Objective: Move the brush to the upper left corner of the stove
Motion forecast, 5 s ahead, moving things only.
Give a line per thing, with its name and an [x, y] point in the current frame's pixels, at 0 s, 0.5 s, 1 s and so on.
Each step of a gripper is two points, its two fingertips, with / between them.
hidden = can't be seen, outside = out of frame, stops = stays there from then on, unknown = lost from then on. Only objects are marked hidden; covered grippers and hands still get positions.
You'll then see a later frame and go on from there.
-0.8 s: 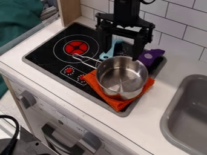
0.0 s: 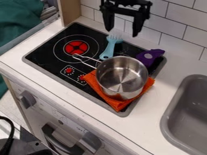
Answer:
light blue brush: [111, 47] [111, 45] [111, 44] [110, 43] [112, 43] [113, 42] [113, 42] [113, 41] [114, 38] [115, 37] [116, 36]
black robot gripper: [109, 31]/[134, 37] [107, 36]/[128, 41] [105, 41]/[122, 45] [104, 45]/[116, 49] [91, 36]/[98, 37] [74, 33]/[78, 34] [75, 33]/[83, 35] [94, 30]/[114, 36] [102, 35]/[122, 41] [107, 38]/[121, 42] [110, 40]/[120, 43]

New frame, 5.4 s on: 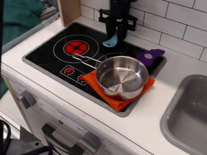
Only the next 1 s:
light blue brush: [116, 36] [107, 34] [79, 33]
black robot gripper: [111, 40]/[119, 43] [101, 37]/[110, 39] [69, 40]/[74, 41]

